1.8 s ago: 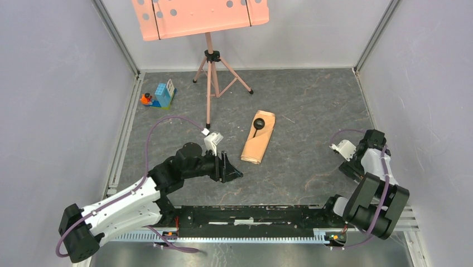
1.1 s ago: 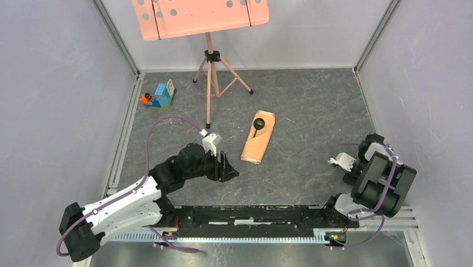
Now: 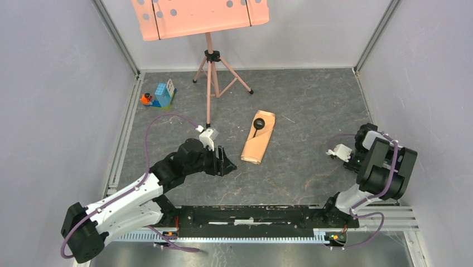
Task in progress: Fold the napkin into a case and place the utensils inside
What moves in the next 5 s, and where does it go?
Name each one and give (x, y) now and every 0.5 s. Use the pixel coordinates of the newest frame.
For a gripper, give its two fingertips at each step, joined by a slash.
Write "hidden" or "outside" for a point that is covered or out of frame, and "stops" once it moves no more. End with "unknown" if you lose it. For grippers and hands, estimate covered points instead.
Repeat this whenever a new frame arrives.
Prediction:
iridescent knife: hidden hidden hidden hidden (332, 142) (332, 142) (331, 143) (325, 145) (321, 146) stops
robot's right gripper: (365, 179)/(367, 175) (353, 163)/(353, 163) (323, 148)/(323, 148) (316, 130)/(331, 123) (328, 136)/(342, 133) (324, 143)/(336, 140) (327, 143)/(332, 142) (326, 144)/(326, 144) (314, 137)/(325, 137) (317, 145)/(330, 144) (321, 150)/(325, 150)

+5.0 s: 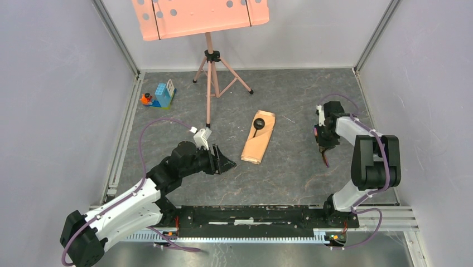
iridescent knife: (321, 148) (316, 147) (312, 140) (284, 124) (275, 111) (271, 116) (270, 114) (266, 120) (265, 129) (266, 134) (269, 130)
robot's left gripper: (227, 163)/(235, 164) (227, 164)/(236, 164) (229, 164)/(237, 164) (233, 170)/(241, 169) (239, 171)/(246, 171) (240, 173)/(247, 172) stops
robot's right gripper: (322, 150)/(322, 150) (315, 153)/(315, 153) (310, 145)/(310, 145) (284, 125)/(284, 125) (276, 111)/(276, 111) (273, 116)/(273, 116) (272, 114)/(272, 114) (268, 119)/(268, 119) (268, 127)/(268, 127) (264, 131)/(272, 135) (274, 111)/(286, 111)

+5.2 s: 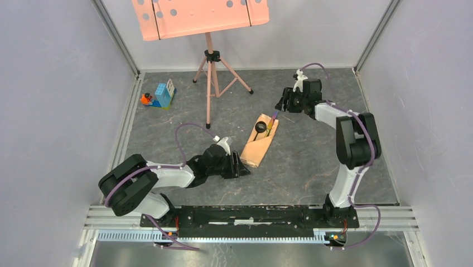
orange folded napkin: (259, 141) (259, 141) (260, 142) (262, 145) (263, 147) (269, 151) (268, 153) (268, 154) stops
black spoon: (256, 136) (256, 136) (256, 137) (257, 140) (259, 141) (266, 145) (269, 146) (268, 147) stops
iridescent knife: (270, 128) (270, 128) (269, 131) (269, 136) (270, 137) (270, 143) (270, 144) (272, 147) (274, 149) stops
robot's left gripper: (243, 173)/(250, 172) (244, 175)/(250, 175) (247, 174)/(253, 173) (252, 173)/(257, 171) (253, 173)/(258, 171) (252, 173)/(258, 172) (239, 170)/(244, 170) (243, 177)/(248, 178) (248, 179)/(252, 180) (243, 175)/(248, 176) (241, 178)/(247, 179)
robot's right gripper: (276, 107)/(284, 107) (275, 105)/(280, 106) (273, 112)/(273, 112) (273, 119)/(273, 119) (273, 118)/(273, 118) (274, 125)/(274, 125) (274, 124)/(274, 124) (280, 125)/(280, 125) (281, 133)/(282, 134) (288, 137)/(295, 139) (284, 143)/(293, 146)

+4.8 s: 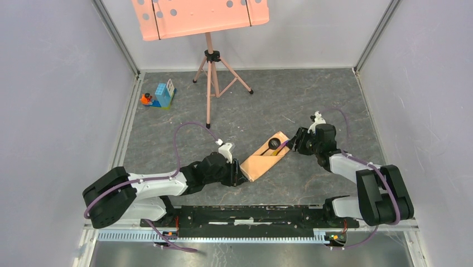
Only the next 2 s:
orange folded napkin: (265, 156) (265, 156) (262, 154) (259, 150) (258, 149)
black spoon: (266, 150) (266, 150) (260, 148) (254, 145) (253, 144)
iridescent knife: (275, 152) (274, 153) (268, 146) (262, 140) (260, 139)
robot's left gripper: (241, 177)/(247, 179) (241, 177)/(247, 179) (238, 173)/(243, 174) (224, 170)/(232, 171) (193, 124)/(212, 126)
robot's right gripper: (286, 144)/(294, 146) (283, 142)/(291, 145) (278, 134)/(279, 134) (258, 116)/(267, 116) (284, 101)/(306, 94)

